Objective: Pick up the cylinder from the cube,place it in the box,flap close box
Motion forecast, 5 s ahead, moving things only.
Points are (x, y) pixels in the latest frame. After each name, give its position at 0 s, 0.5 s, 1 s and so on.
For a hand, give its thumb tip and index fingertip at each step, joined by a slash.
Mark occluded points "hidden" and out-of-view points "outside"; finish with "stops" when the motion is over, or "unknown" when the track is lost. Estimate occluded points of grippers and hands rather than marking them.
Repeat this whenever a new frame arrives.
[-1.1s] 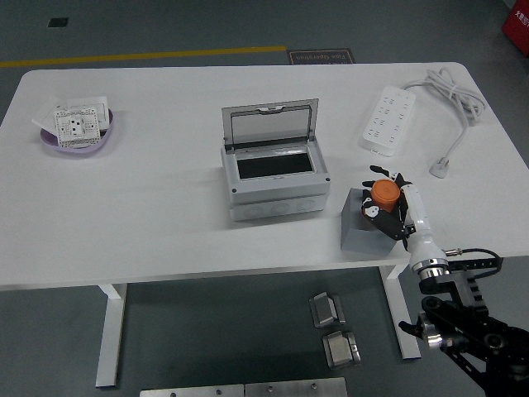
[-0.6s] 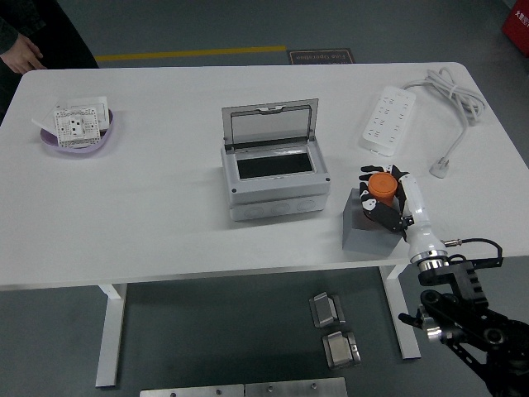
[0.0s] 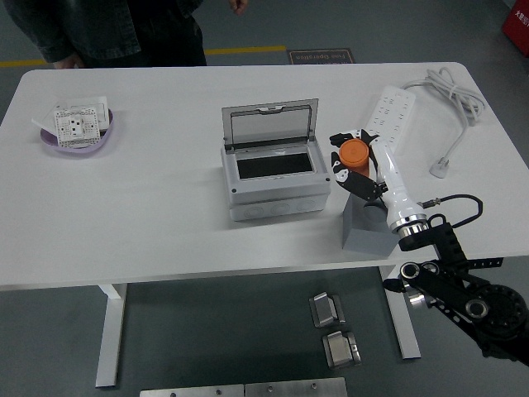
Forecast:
orange cylinder: (355, 159) (301, 140) (274, 140) (271, 149) (278, 159) (281, 163) (263, 168) (268, 166) stops
transparent hinged box lid: (270, 124) (270, 124) (270, 124) (270, 124) (270, 124) (270, 124) (270, 124) (270, 124) (270, 124) (271, 128) (271, 137)
white and black robot hand: (334, 154)/(331, 138) (281, 149)/(272, 128) (256, 153)/(248, 130) (251, 157)/(241, 126) (249, 149)/(234, 109) (251, 156)/(238, 106) (256, 143)/(244, 92) (252, 113)/(243, 66) (274, 101)/(277, 61) (262, 131)/(261, 89) (258, 158)/(252, 115)
human hand on the left: (83, 68)/(77, 74) (120, 58)/(114, 62) (150, 46)/(149, 50) (155, 48)/(155, 55) outside outside outside outside (89, 11)/(103, 19) (130, 37)/(125, 41) (144, 34)/(139, 38)
human hand on the right: (234, 10)/(238, 14) (243, 72)/(251, 82) (256, 106)/(264, 116) (257, 105)/(265, 119) (256, 102)/(265, 120) (255, 101)/(265, 127) (255, 100)/(265, 135) (255, 100)/(265, 135) (255, 102)/(265, 135) (255, 102)/(265, 130) (256, 105)/(264, 124)

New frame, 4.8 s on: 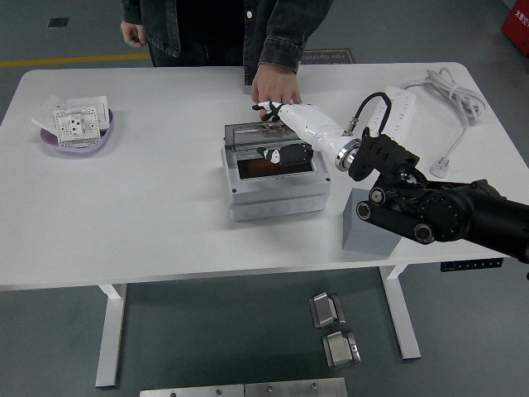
transparent hinged box lid: (271, 134) (272, 141) (274, 160) stops
white and black robot hand: (257, 150)/(252, 108) (260, 170)/(253, 126) (268, 178)/(264, 136) (299, 162)/(301, 118) (375, 112)/(394, 68) (487, 65)/(504, 42) outside outside outside outside outside
human hand on the left: (143, 43)/(138, 46) (145, 22)/(141, 25) outside outside outside outside outside outside outside outside outside
human hand on the right: (255, 102)/(264, 122) (257, 109)/(264, 127) (250, 112)/(264, 135) outside outside outside outside outside outside outside outside

